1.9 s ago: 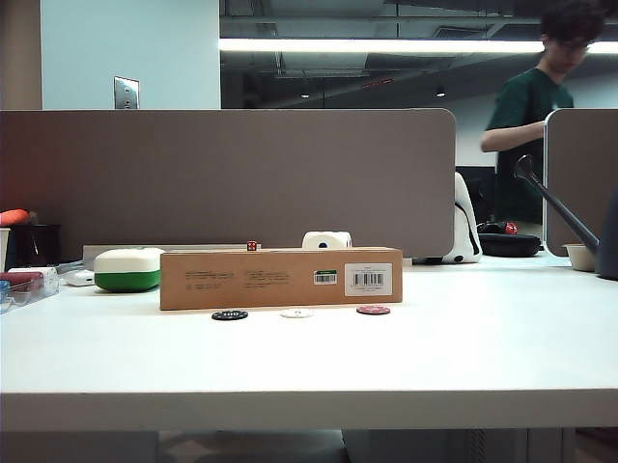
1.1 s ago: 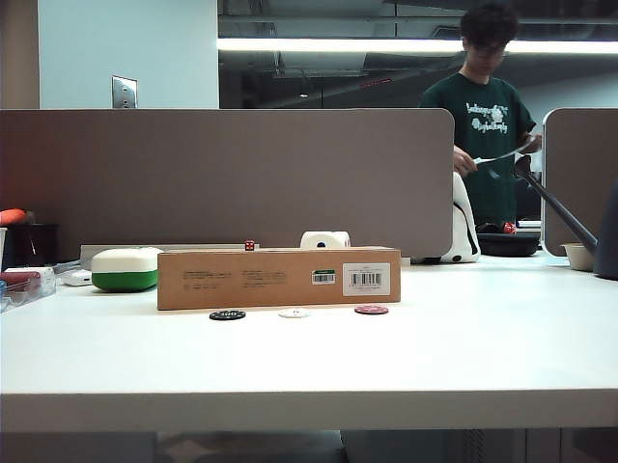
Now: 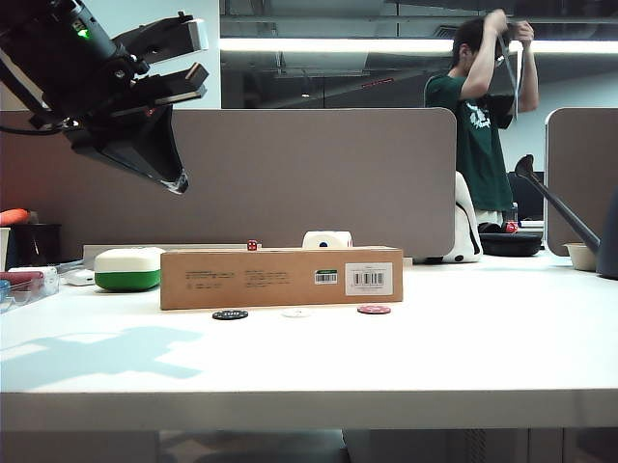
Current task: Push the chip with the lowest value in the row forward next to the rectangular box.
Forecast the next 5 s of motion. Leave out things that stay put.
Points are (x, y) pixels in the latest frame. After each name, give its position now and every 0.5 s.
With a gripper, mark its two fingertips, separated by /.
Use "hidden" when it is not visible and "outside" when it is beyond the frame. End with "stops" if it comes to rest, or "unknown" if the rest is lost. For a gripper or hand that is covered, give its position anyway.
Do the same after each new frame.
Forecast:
robot's left gripper: (185, 187)/(185, 187) (185, 187)/(185, 187) (185, 187)/(185, 187) (185, 187)/(185, 187) (185, 187)/(185, 187) (185, 187)/(185, 187) (185, 187)/(185, 187) (184, 187)/(184, 187) (184, 187)/(184, 187) (185, 187)/(185, 187) (182, 166)/(182, 166)
robot's right gripper: outside (607, 27)/(607, 27) (370, 223)/(370, 223) (300, 302)/(300, 302) (307, 322)/(307, 322) (293, 320)/(293, 320) (302, 314)/(302, 314) (305, 314)/(305, 314) (317, 287)/(317, 287) (365, 214)/(365, 214) (441, 150)/(441, 150)

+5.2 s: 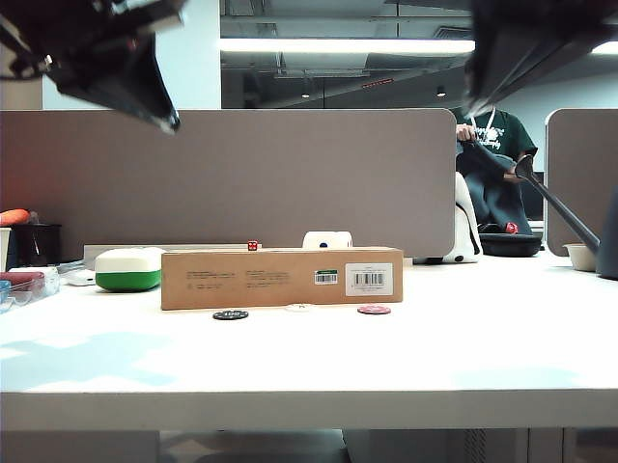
robot's left gripper: (176, 129)/(176, 129) (65, 4)/(65, 4) outside outside outside outside outside outside outside stops
robot's right gripper: (470, 108)/(470, 108) (516, 49)/(516, 49) stops

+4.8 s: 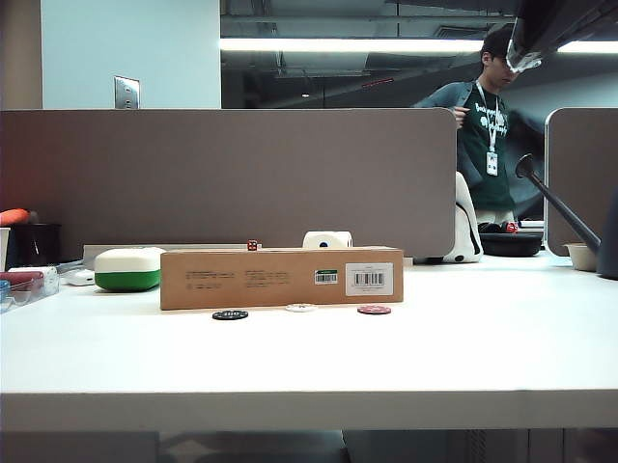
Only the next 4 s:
robot's right gripper: (516, 50)/(516, 50) (609, 30)/(609, 30) outside outside outside outside outside stops

